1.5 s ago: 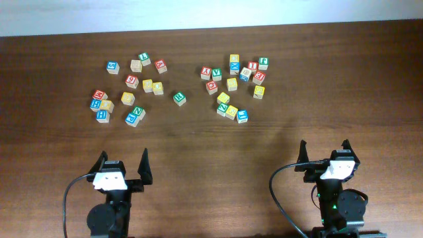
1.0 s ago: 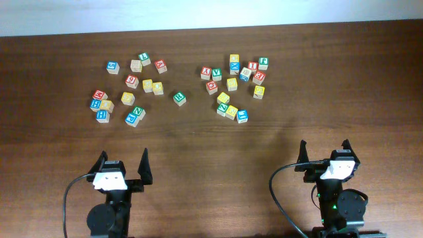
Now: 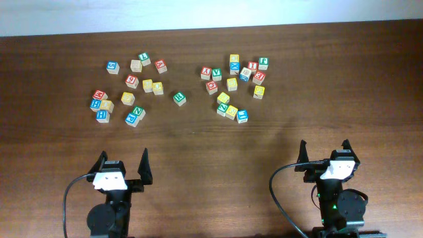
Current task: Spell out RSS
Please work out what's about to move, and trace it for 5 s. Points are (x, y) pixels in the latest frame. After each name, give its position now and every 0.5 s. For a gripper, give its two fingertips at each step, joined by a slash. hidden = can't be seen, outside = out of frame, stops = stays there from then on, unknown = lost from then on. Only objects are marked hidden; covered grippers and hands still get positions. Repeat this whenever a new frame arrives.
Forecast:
robot's left gripper: (106, 153)/(141, 151) (107, 152)/(143, 151) (152, 153)/(182, 186) (107, 135)/(150, 155) (146, 85)/(176, 104) (159, 86)/(194, 92) (147, 85)/(183, 79) (158, 100)/(187, 87) (166, 108)/(189, 98) (172, 106)/(189, 99) (177, 102)/(186, 98)

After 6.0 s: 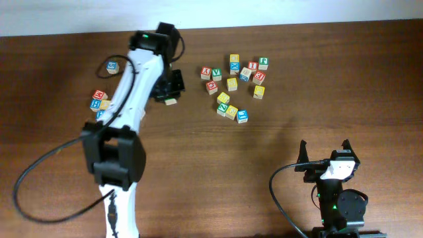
green R letter block: (170, 99) (153, 117) (143, 132) (145, 171) (146, 194) (146, 194) (146, 194) (147, 194) (152, 190) (161, 162) (174, 144)
robot's left gripper: (165, 101)/(173, 100) (151, 121)/(159, 119) (139, 132)/(149, 130) (147, 127)/(157, 126) (125, 155)/(153, 148) (129, 191)/(156, 184) (137, 195)/(157, 188) (143, 201)/(159, 192) (149, 195)/(156, 191) (157, 154)/(163, 150) (169, 141)/(174, 135)

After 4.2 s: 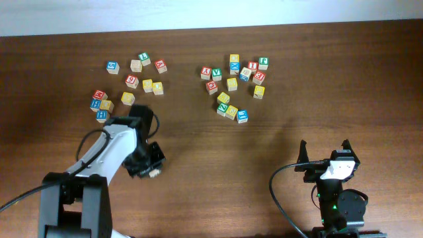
green R letter block: (154, 171) (167, 154) (181, 136) (186, 129) (186, 128) (186, 128) (186, 128) hidden hidden hidden hidden
robot's left gripper: (150, 174)/(157, 170) (164, 142)/(169, 138) (179, 141)/(183, 135) (172, 137)/(178, 127) (169, 131)/(185, 123) (174, 132)/(191, 123) (176, 132)/(187, 124) (180, 133)/(188, 127) (169, 132)/(175, 129) (146, 121)/(152, 121) (152, 127)/(161, 129)

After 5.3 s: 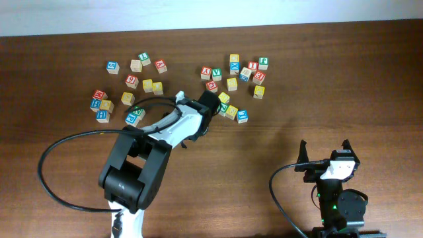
green R letter block: hidden hidden (159, 129) hidden hidden (160, 129) (160, 129) (160, 129) (160, 132) (160, 136) (168, 137)
robot's left gripper: (160, 127)/(170, 129) (141, 100)/(163, 96) (145, 128)/(169, 125) (150, 139)/(166, 129) (157, 137)/(163, 120) (154, 135)/(158, 120) (155, 138)/(158, 123) (157, 135)/(159, 128) (155, 134)/(160, 130) (152, 137)/(160, 135) (164, 136)/(171, 136)

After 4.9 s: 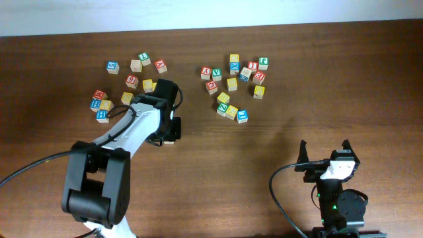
robot's left gripper: (165, 137)/(171, 137) (160, 135)/(168, 135) (156, 131)/(173, 131) (95, 91)/(126, 79) (80, 86)/(113, 82) (101, 81)/(129, 83) (116, 87)/(137, 90) (119, 95)/(139, 96) (122, 97)/(136, 99) (124, 98)/(133, 99) (125, 99)/(132, 99)

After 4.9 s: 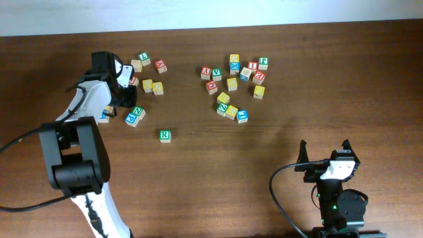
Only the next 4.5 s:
yellow S letter block: hidden hidden (148, 99) (172, 121) hidden hidden hidden hidden hidden hidden
robot's left gripper: (125, 99)/(132, 99) (116, 81)/(123, 80) (144, 99)/(150, 97) (181, 133)/(186, 132) (173, 137)/(178, 136) (172, 134)/(177, 133) (174, 134)/(178, 134) stops

